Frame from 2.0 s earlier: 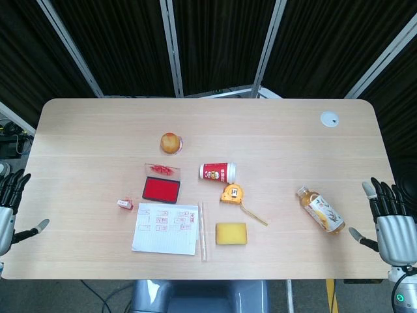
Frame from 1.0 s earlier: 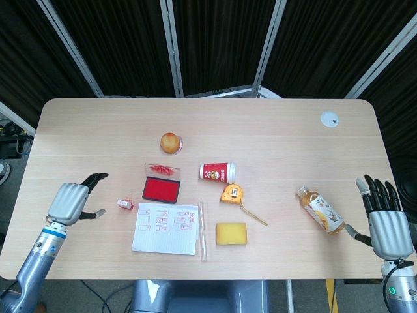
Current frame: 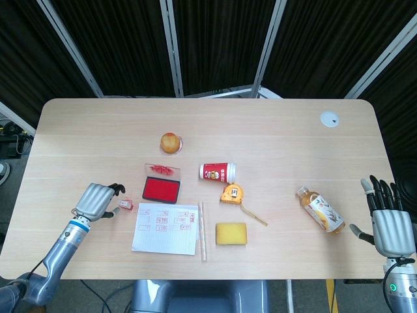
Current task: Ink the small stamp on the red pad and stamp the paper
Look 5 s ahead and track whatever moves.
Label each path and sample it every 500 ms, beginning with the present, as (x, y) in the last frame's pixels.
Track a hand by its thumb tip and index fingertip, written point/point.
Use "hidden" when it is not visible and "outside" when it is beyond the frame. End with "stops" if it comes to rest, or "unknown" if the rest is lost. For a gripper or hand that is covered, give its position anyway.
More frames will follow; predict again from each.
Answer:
small white and red stamp: (125, 205) (125, 205) (125, 205) (126, 204) (128, 202) (139, 187) (154, 186) (156, 188) stops
left robot hand: (119, 209)/(124, 192) (121, 208)/(126, 195) (123, 208)/(127, 197) (125, 207)/(127, 199) (128, 205)/(128, 197) (139, 190)/(139, 183) (156, 188)/(156, 181) (159, 190)/(159, 184) (162, 190)/(161, 184) stops
right robot hand: (351, 225)/(362, 179) (351, 224)/(363, 178) (352, 223)/(363, 178) (352, 223)/(364, 178) (353, 223)/(365, 178) (355, 222)/(369, 176) (360, 220)/(376, 175) stops

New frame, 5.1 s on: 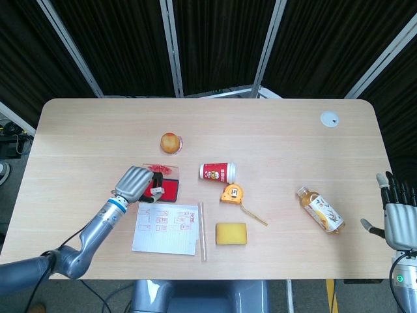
small white and red stamp: (157, 191) (146, 218) (141, 230) (140, 234) (141, 234) (141, 235) (141, 235) (141, 235) (141, 235) (136, 224) (127, 205)
left robot hand: (161, 194)/(160, 187) (149, 221)/(149, 214) (143, 233)/(144, 226) (143, 237)/(144, 230) (144, 237)/(144, 230) (144, 237)/(145, 230) (144, 237)/(145, 230) (144, 237)/(145, 230) (144, 237)/(145, 230) (138, 226)/(138, 219) (128, 208)/(126, 201)

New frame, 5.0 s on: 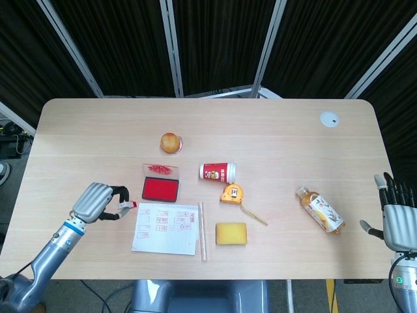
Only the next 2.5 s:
small white and red stamp: (127, 205) (119, 201) (119, 201) (122, 202) stops
left robot hand: (128, 208)/(126, 201) (119, 203)/(119, 197) (119, 203)/(118, 197) (119, 202)/(121, 195) (119, 203)/(123, 194) (119, 207)/(124, 192)

